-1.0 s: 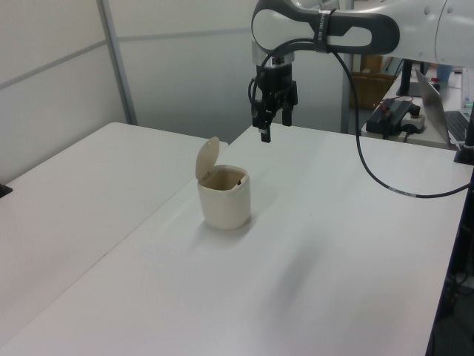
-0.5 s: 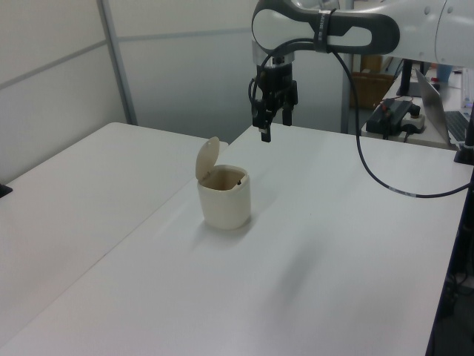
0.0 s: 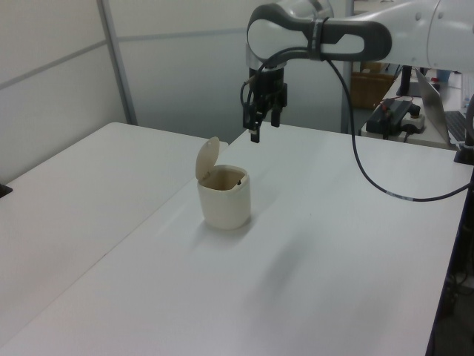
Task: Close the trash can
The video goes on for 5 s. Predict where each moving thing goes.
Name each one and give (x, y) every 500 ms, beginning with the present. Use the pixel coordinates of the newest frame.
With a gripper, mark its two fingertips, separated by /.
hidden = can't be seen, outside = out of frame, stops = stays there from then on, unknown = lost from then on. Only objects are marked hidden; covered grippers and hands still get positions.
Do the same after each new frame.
cream trash can lid: (207, 158) (207, 158) (207, 158) (207, 158) (207, 158) (211, 160) (218, 168) (221, 174) stops
black robot gripper: (255, 142)/(276, 126) (234, 151)/(249, 143) (212, 151)/(218, 148) (199, 128)/(204, 128) (198, 135)/(203, 136) (204, 149)/(210, 147) (220, 168)/(225, 165) (226, 177)/(231, 174) (232, 185)/(237, 181) (232, 185)/(237, 182) (222, 169)/(234, 159)

